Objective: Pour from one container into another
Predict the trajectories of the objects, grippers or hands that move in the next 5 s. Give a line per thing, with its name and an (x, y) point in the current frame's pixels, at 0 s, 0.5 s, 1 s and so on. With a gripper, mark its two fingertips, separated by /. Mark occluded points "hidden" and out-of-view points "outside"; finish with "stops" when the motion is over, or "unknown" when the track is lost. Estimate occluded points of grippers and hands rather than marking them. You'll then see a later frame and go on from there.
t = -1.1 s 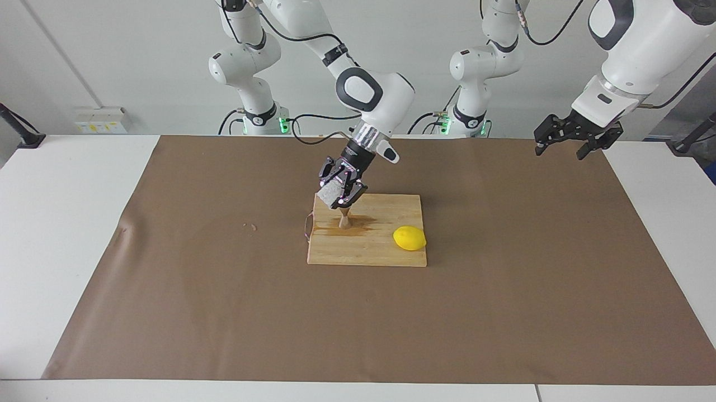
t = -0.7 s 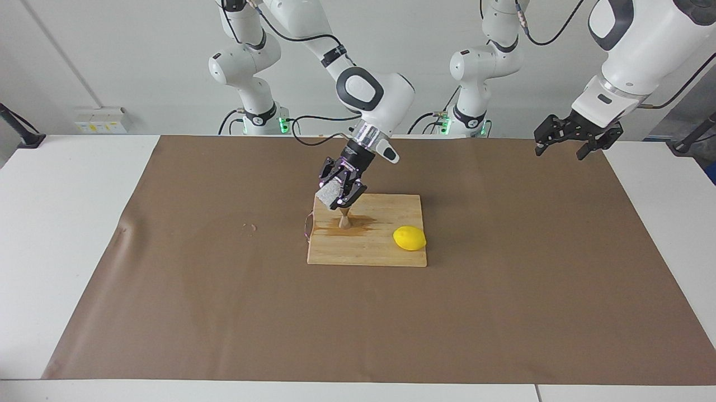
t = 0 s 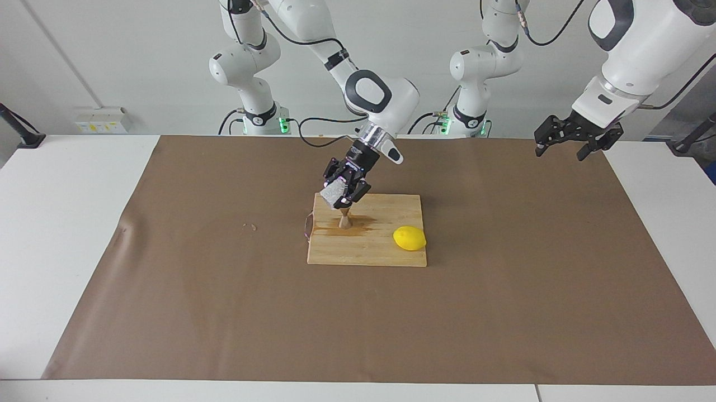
small translucent white cup: (333, 192) (332, 192) (327, 191) (318, 187) (296, 195) (277, 209) (274, 217) (266, 218) (249, 217) (230, 215) (229, 217)
robot's right gripper: (335, 209)/(324, 199) (333, 209)/(323, 200) (330, 207)/(320, 197) (323, 201)/(317, 190) (296, 206)/(295, 194) (267, 225)/(271, 211) (274, 232)/(277, 218) (276, 230)/(278, 217) (250, 230)/(252, 217) (233, 228)/(236, 214) (231, 234)/(236, 210)

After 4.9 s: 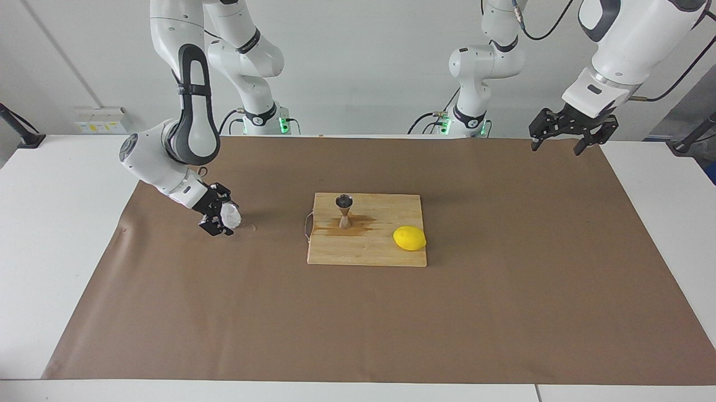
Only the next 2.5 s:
robot's right gripper: (232, 233)/(236, 209) (223, 225)/(232, 200) (208, 210)/(229, 185) (198, 196)/(233, 180) (175, 163)/(215, 163) (171, 152)/(211, 156)

